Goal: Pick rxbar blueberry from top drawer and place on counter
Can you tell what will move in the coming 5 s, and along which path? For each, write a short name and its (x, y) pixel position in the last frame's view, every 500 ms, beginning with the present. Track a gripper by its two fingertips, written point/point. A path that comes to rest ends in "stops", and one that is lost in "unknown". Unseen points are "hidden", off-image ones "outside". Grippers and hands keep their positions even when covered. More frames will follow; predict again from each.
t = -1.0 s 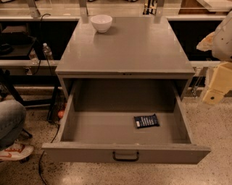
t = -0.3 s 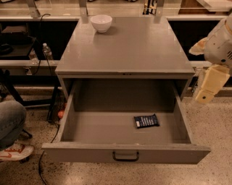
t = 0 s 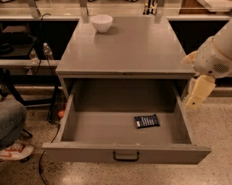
robot gripper with yellow fingers: (187, 109)/(181, 62) (180, 116)/(175, 72) (174, 122)/(170, 82) (167, 129)/(165, 91) (158, 133)/(159, 97) (151, 136)/(152, 101) (147, 138)/(148, 106) (145, 139)/(147, 108) (142, 137)/(146, 109) (141, 128)/(143, 116) (144, 125)/(145, 113)

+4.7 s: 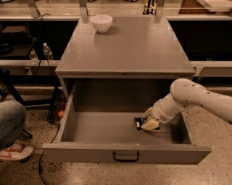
dark blue rxbar snack bar: (147, 124) (151, 120) (154, 109) (157, 96) (159, 83) (159, 71) (156, 62) (144, 51) (136, 42) (130, 36) (128, 39)
robot gripper with yellow fingers: (141, 128)/(143, 116) (145, 123)/(146, 112) (148, 114)/(149, 102) (151, 101)/(152, 89) (154, 89)/(154, 75) (154, 78)/(154, 62) (152, 69)/(150, 54) (141, 58)/(140, 43) (133, 49)/(132, 34) (127, 42)/(126, 29) (125, 45)/(124, 31)

